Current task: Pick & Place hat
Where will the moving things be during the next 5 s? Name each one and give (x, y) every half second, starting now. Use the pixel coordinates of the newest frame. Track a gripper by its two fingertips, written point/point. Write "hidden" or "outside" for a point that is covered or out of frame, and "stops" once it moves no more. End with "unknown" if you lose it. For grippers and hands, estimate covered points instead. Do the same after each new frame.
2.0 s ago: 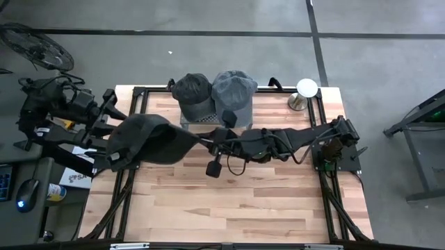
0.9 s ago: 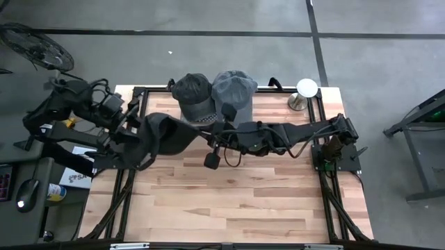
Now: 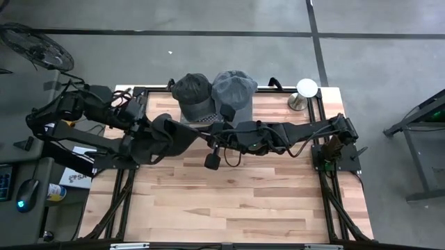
dark grey baseball cap: (163, 139) (172, 131) (180, 123) (189, 119) (200, 118) (210, 116) (213, 116) (213, 115) (210, 123) (212, 160) (218, 182)
robot's left gripper: (163, 132)/(163, 133) (156, 119)/(156, 120) (165, 105)/(166, 106) (191, 100)/(192, 101) (204, 101)/(204, 102) (204, 100)/(205, 101) (205, 100)/(206, 101) (206, 102)/(206, 103) (206, 103)/(208, 107) (185, 105)/(183, 118) (185, 133)/(178, 145)
robot's right gripper: (193, 131)/(193, 131) (196, 128)/(199, 123) (195, 134)/(200, 125) (196, 133)/(202, 126) (198, 135)/(208, 124) (195, 127)/(208, 114) (196, 126)/(208, 114) (200, 122)/(204, 119) (202, 126)/(202, 125) (203, 151)/(203, 151) (214, 177)/(214, 177)

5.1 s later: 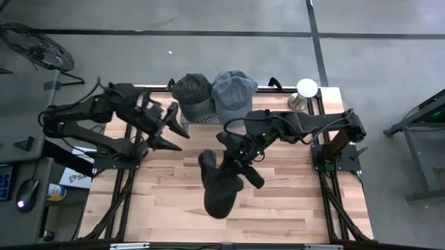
dark grey baseball cap: (220, 185) (216, 171) (220, 177) (218, 172) (218, 171) (218, 171) (217, 170) (209, 156) (200, 143) (195, 127) (193, 103)
robot's left gripper: (189, 138)/(181, 149) (200, 137)/(194, 148) (204, 141)/(197, 152) (208, 143)/(202, 155) (214, 145)/(208, 157) (213, 145)/(207, 158) (210, 152)/(209, 153) (206, 151)/(206, 152) (193, 139)/(193, 140) (181, 108)/(181, 109) (187, 91)/(187, 92)
robot's right gripper: (216, 178)/(216, 178) (211, 168)/(211, 168) (213, 168)/(213, 168) (212, 166)/(212, 166) (211, 165)/(211, 165) (211, 165)/(211, 165) (211, 165)/(211, 165) (211, 165)/(211, 164) (228, 147)/(227, 137) (244, 117)/(246, 109) (251, 116)/(254, 107)

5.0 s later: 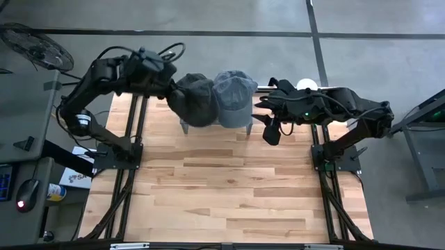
robot's left gripper: (187, 91)/(187, 92) (186, 83)/(186, 84) (187, 80)/(187, 81) (189, 80)/(190, 80) (191, 77)/(191, 78) (193, 77)/(194, 78) (193, 76)/(193, 77) (196, 79)/(196, 79) (198, 83)/(198, 83) (195, 80)/(198, 85) (193, 77)/(197, 83)
robot's right gripper: (251, 116)/(254, 107) (255, 113)/(258, 104) (255, 110)/(259, 102) stops

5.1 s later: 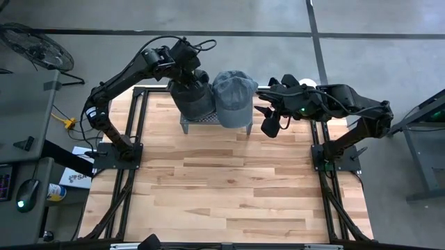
robot's left gripper: (193, 76)/(197, 81) (188, 71)/(193, 76) (184, 79)/(184, 79) (175, 90)/(175, 90) (172, 118)/(172, 118) (159, 125)/(159, 125) (165, 133)/(165, 133) (165, 133)/(165, 133) (173, 133)/(173, 133) stops
robot's right gripper: (254, 107)/(258, 99) (254, 108)/(258, 99) (257, 111)/(260, 102) (255, 115)/(258, 107) (231, 137)/(233, 130) (221, 143)/(222, 136) (240, 139)/(240, 134) (269, 133)/(268, 128) (275, 140)/(274, 135) (282, 146)/(280, 141) (283, 148)/(281, 143)

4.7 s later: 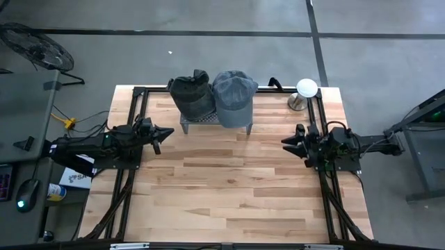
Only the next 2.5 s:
robot's right gripper: (283, 147)/(281, 142) (282, 151)/(279, 145) (279, 156)/(277, 149) stops

